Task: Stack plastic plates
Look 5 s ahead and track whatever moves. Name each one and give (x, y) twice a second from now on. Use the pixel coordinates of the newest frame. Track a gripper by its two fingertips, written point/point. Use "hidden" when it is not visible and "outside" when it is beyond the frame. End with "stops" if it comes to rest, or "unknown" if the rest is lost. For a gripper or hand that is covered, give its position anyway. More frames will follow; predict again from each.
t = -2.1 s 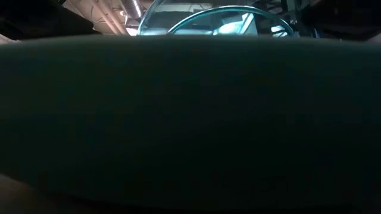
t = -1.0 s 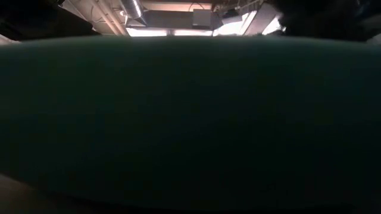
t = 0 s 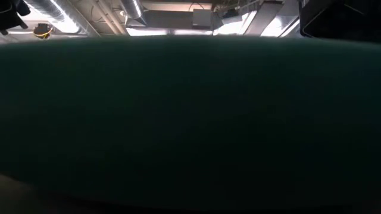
teal plate: (199, 121) (196, 123) (193, 121) (198, 118) (206, 124) (208, 126) stops
white plate: (199, 199) (199, 205) (208, 179) (220, 156) (222, 154) stops
magenta plate: hidden hidden (189, 81) (200, 92) (208, 101) (210, 104) stops
left gripper: (3, 77)/(12, 68) (24, 116)/(39, 107) (27, 158)/(39, 149) (83, 149)/(89, 143) (82, 125)/(88, 118) (108, 95)/(117, 91) (126, 83)/(134, 80) stops
right gripper: (351, 89)/(339, 80) (345, 113)/(333, 107) (321, 140)/(310, 134) (286, 134)/(279, 128) (264, 113)/(258, 106) (259, 101)/(255, 96) (265, 105)/(261, 101) (272, 116)/(266, 111) (277, 126)/(271, 120) (277, 132)/(272, 127) (272, 127)/(269, 124)

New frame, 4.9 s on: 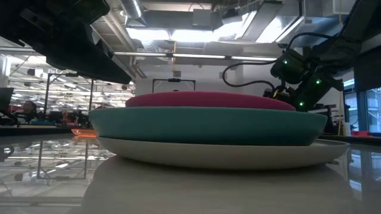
translucent pink plate: hidden hidden hidden (230, 65) (232, 45) (222, 59) (213, 85) hidden hidden hidden hidden
left gripper: (129, 84)/(132, 80) (128, 84)/(131, 79) (128, 84)/(131, 79) (128, 84)/(131, 79) (129, 84)/(132, 79) (129, 83)/(132, 79) (128, 81)/(132, 76) (126, 68)/(129, 63) (116, 71)/(119, 69) (100, 117)/(105, 114) (88, 131)/(93, 128)
right gripper: (275, 131)/(272, 128) (260, 109)/(257, 106) (248, 82)/(246, 78) (250, 50)/(249, 45) (262, 16)/(260, 11) (264, 43)/(262, 36) (248, 74)/(246, 66) (240, 29)/(238, 23) (257, 46)/(255, 41) (255, 49)/(254, 44) (255, 51)/(253, 46)

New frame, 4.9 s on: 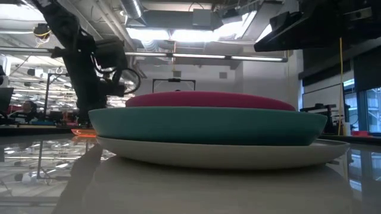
translucent orange plate: (92, 133) (92, 132) hidden (170, 81) (190, 77) (204, 75) hidden hidden hidden hidden hidden
left gripper: (88, 131)/(93, 128) (87, 130)/(92, 128) (102, 121)/(107, 119) (147, 77)/(150, 73) (167, 67)/(170, 62) (173, 64)/(175, 59) (173, 65)/(175, 62) (164, 93)/(168, 90) (155, 117)/(162, 112) (155, 126)/(162, 121) (152, 129)/(157, 126)
right gripper: (255, 51)/(254, 46) (255, 52)/(253, 47) (255, 53)/(253, 47) (255, 53)/(253, 48) (255, 53)/(253, 48) (255, 53)/(253, 48) (255, 53)/(253, 48) (253, 59)/(250, 54) (249, 68)/(247, 63) stops

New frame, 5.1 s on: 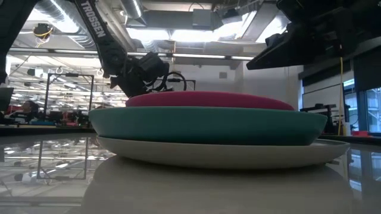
translucent green plate: hidden hidden (204, 83) (204, 75) (205, 83) hidden hidden hidden hidden hidden hidden
left gripper: (152, 129)/(157, 127) (161, 110)/(165, 107) (176, 83)/(179, 79) (168, 61)/(172, 55) (167, 70)/(171, 63) (158, 73)/(162, 67) (138, 57)/(141, 52) (121, 68)/(124, 64) (111, 69)/(114, 65) (102, 58)/(105, 54) (100, 55)/(102, 51)
right gripper: (248, 69)/(246, 65) (248, 70)/(246, 65) (261, 64)/(258, 59) (266, 62)/(264, 57) (267, 62)/(265, 58) (266, 63)/(264, 58) (267, 61)/(265, 56) (271, 78)/(268, 74) (287, 69)/(285, 65) (297, 70)/(295, 66) (295, 67)/(293, 63)

